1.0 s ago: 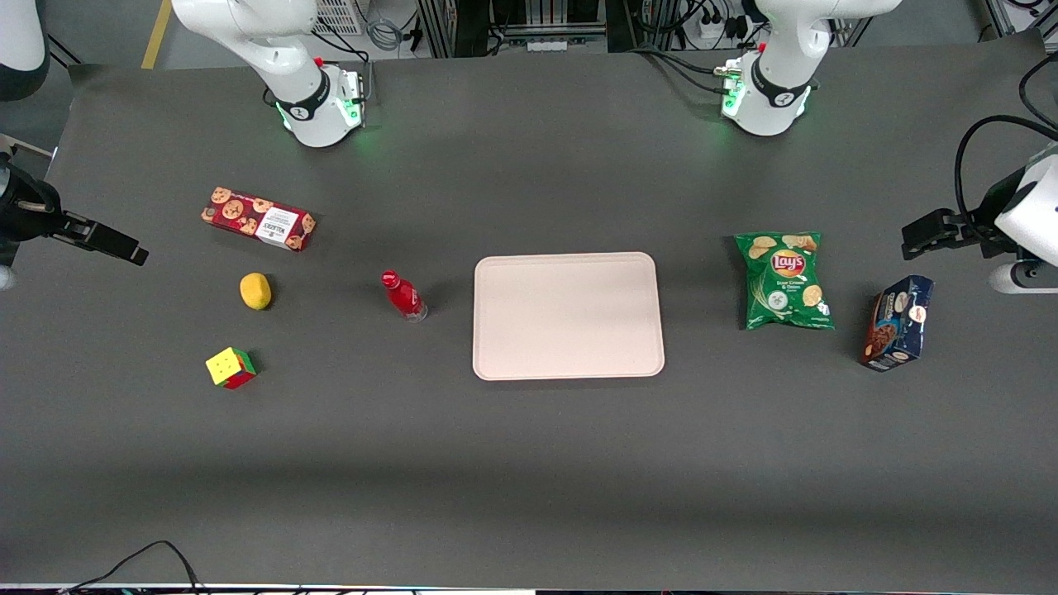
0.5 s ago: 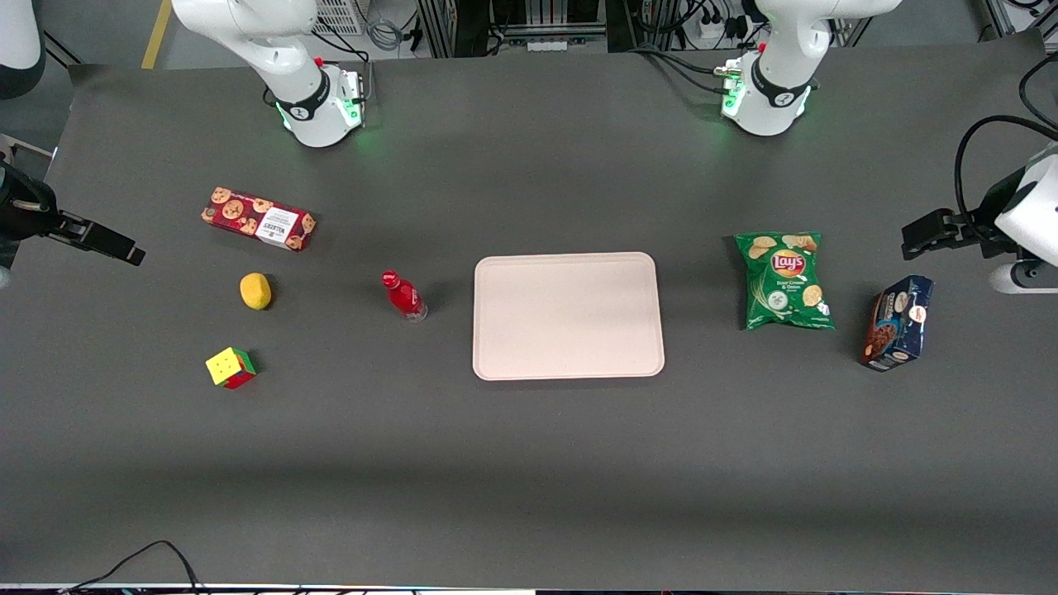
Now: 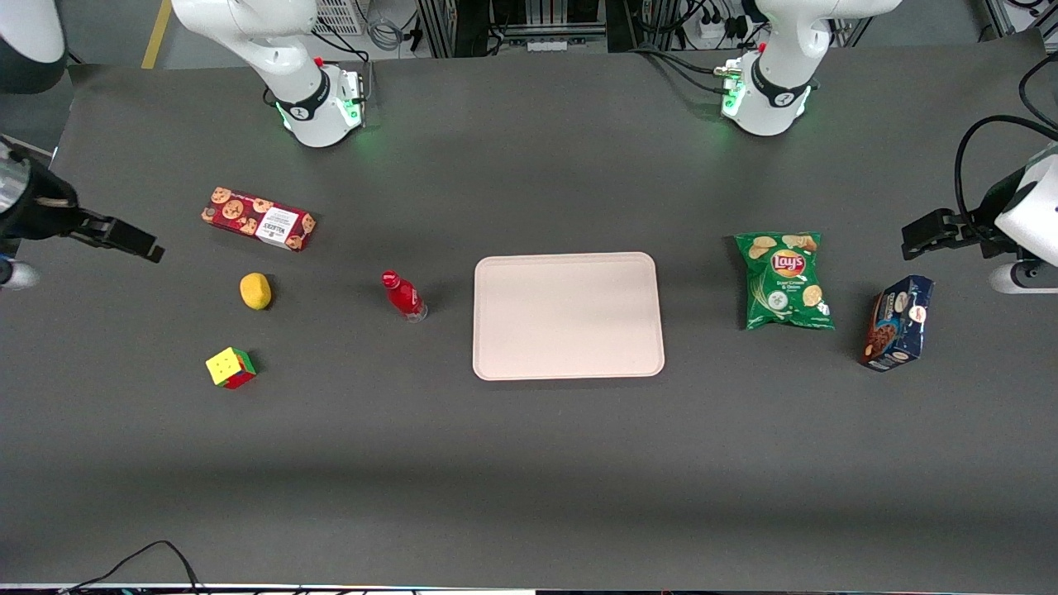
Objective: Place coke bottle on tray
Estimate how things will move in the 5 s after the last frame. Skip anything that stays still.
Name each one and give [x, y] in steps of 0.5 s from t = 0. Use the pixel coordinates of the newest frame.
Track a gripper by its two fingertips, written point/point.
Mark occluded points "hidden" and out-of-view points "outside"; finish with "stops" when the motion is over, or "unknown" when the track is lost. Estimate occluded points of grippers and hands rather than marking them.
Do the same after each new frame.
red coke bottle: [403, 296] [403, 296] [403, 296] [403, 296] [403, 296] [403, 296] [403, 296] [403, 296] [406, 298] [401, 292] [390, 276]
gripper: [102, 242]/[157, 257] [216, 229]/[277, 227] [302, 213]/[363, 200] [342, 257]/[396, 245] [365, 282]/[413, 271] [370, 284]/[416, 274] [374, 286]/[419, 276] [379, 287]/[415, 278] [390, 290]/[411, 285] [383, 280]/[406, 274] [364, 255]/[391, 248]

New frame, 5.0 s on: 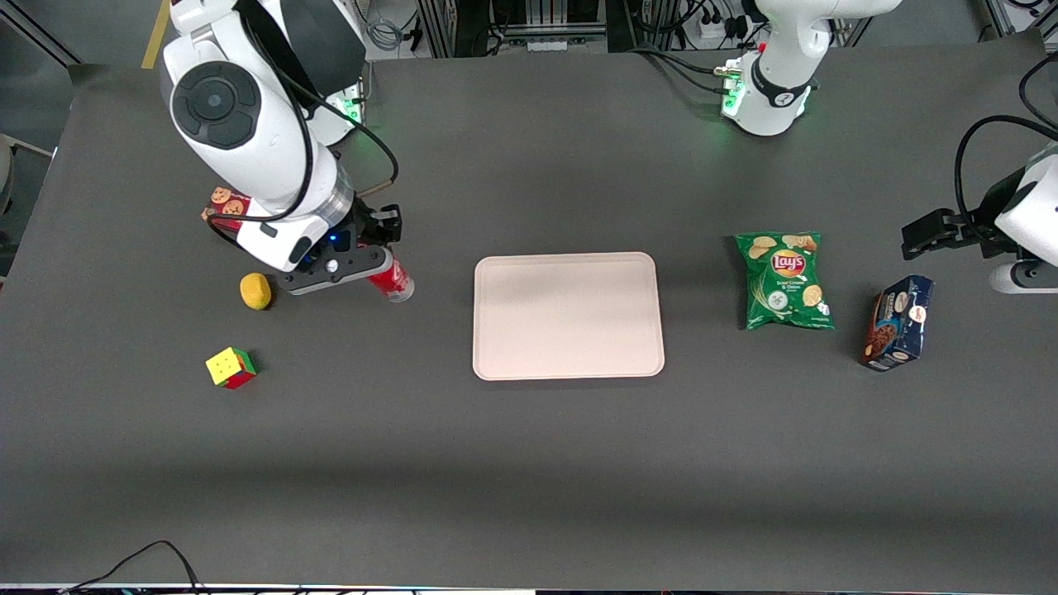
red coke bottle: [387, 274] [423, 288] [459, 302] [489, 314] stops
gripper: [360, 257]/[388, 249] [449, 247]/[475, 240] [479, 302]/[502, 297] [478, 308]/[500, 304] [476, 310]/[499, 305] [463, 312]/[509, 302] [455, 311]/[505, 300] [287, 260]/[348, 259] [201, 231]/[257, 241] [119, 231]/[171, 252] [89, 230]/[138, 255]

